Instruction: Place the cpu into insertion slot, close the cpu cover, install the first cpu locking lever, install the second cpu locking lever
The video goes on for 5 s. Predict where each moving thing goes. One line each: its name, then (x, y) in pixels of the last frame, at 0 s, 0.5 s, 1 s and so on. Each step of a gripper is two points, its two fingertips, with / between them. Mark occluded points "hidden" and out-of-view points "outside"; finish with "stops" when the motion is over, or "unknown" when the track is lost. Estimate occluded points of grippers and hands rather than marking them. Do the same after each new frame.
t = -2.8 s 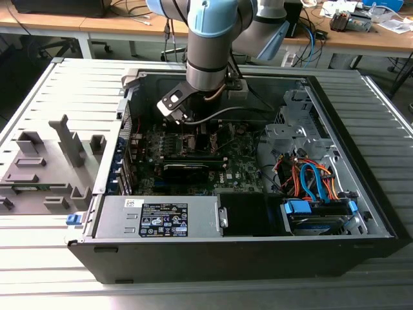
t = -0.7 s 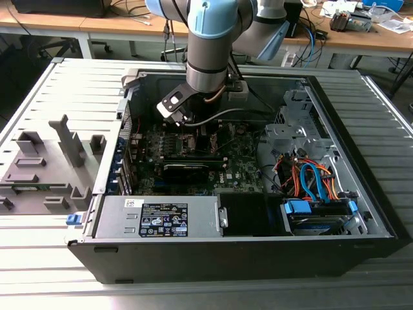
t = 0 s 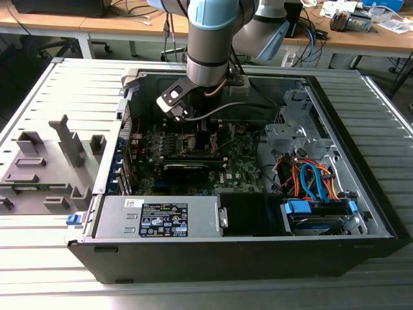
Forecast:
gripper: (199, 149)/(198, 134) (199, 145)/(198, 135) (199, 141)/(198, 139) (199, 140)/(199, 140) (199, 140)/(199, 140) (199, 140)/(199, 140) (199, 139)/(199, 139) (199, 138)/(199, 138) (199, 137)/(199, 137) (199, 136)/(199, 136) (199, 134)/(199, 133)

